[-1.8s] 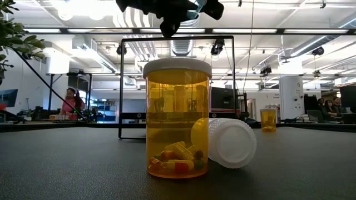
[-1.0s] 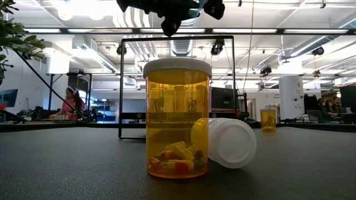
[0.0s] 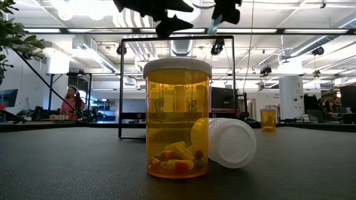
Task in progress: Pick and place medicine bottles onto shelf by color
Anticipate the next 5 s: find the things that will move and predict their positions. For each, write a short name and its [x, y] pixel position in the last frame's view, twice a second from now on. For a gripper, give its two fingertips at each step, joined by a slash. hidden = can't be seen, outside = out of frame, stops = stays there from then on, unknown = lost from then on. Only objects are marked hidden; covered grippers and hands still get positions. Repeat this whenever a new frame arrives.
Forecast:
blue medicine bottle: [215, 25] [212, 63] [210, 86] [206, 92] [204, 94] [204, 95] [204, 101] stops
robot's left gripper: [191, 25]/[191, 11] [177, 31]/[179, 19] [175, 31]/[179, 18] stops
robot's right gripper: [212, 20]/[212, 25] [208, 58]/[210, 62] [206, 80]/[210, 83] [201, 87]/[205, 89] [199, 88]/[202, 89] [198, 88]/[202, 89] [197, 95]/[201, 96] [197, 96]/[201, 97] [197, 96]/[200, 97] [197, 96]/[200, 97] [194, 93]/[199, 94]

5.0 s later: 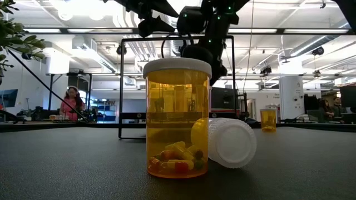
amber medicine bottle: [268, 121] [268, 121] [268, 121] [268, 121] [268, 121] [268, 121] [268, 121] [268, 121] [268, 121] [268, 121] [260, 112]
robot's right gripper: [194, 93]/[199, 94] [205, 72]/[210, 73] [249, 92]/[254, 91] [262, 102]/[269, 101] [256, 100]/[263, 99] [251, 97]/[261, 96] [249, 97]/[262, 98] [258, 109]/[270, 107] [258, 115]/[269, 111] [261, 119]/[269, 116] [260, 116]/[267, 114]

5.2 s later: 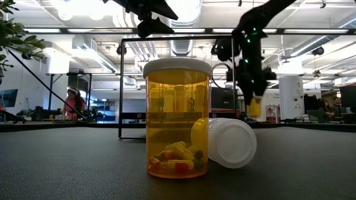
amber medicine bottle: [254, 106] [228, 96] [213, 97] [207, 100] [203, 101] stops
robot's left gripper: [172, 31]/[176, 19] [171, 33]/[174, 21] [163, 35]/[166, 24] [154, 38]/[157, 28] [152, 40]/[155, 31] [152, 40]/[155, 31] [152, 40]/[155, 31] [152, 40]/[155, 31] [153, 39]/[156, 30] [158, 33]/[163, 22] [169, 27]/[173, 13]
robot's right gripper: [248, 106]/[256, 105] [220, 93]/[229, 93] [208, 96]/[216, 97] [200, 103]/[209, 103] [197, 103]/[206, 103] [198, 104]/[206, 103] [198, 104]/[206, 103] [197, 99]/[208, 99] [207, 64]/[215, 66] [251, 40]/[256, 46] [315, 34]/[305, 47]

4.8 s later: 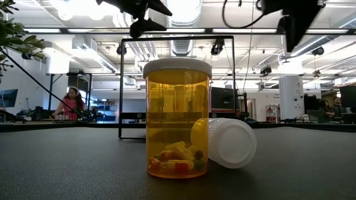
robot's left gripper: [166, 28]/[170, 15] [170, 30]/[174, 15] [172, 24]/[176, 7] [180, 4]/outside outside stops
robot's right gripper: [290, 44]/[285, 51] [330, 7]/[323, 35] outside outside outside outside outside outside outside outside outside

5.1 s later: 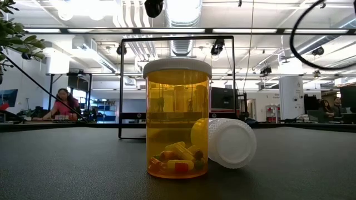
translucent purple medicine bottle: hidden [319, 6] [264, 3] [227, 5] [197, 6] [196, 4] [197, 4] [197, 3] [199, 2] [202, 0] [209, 1]
robot's left gripper: outside outside outside outside [191, 8]/outside [193, 2]/outside outside outside outside [191, 0]/outside outside
robot's right gripper: outside outside/[312, 4] outside/[255, 5] [213, 3]/[215, 10] [187, 0]/[189, 7] [186, 2]/[188, 8] [188, 4]/[190, 9] [190, 0]/[192, 6] outside/[194, 5] outside outside/[202, 3]

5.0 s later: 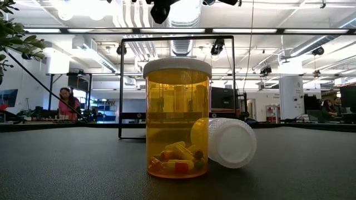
translucent purple medicine bottle: [209, 1] [210, 1] [205, 1] [202, 1] [202, 1] [202, 1] hidden [174, 23] hidden [161, 92] [164, 97]
robot's left gripper: outside outside outside outside outside outside outside [183, 7]/[182, 0] [154, 57]/[155, 54] [155, 79]/[156, 77] [156, 91]/[157, 90]
robot's right gripper: outside/[202, 3] outside/[203, 2] outside/[197, 3] outside/[195, 2] outside/[195, 2] outside/[195, 2] outside/[198, 4] outside outside stops

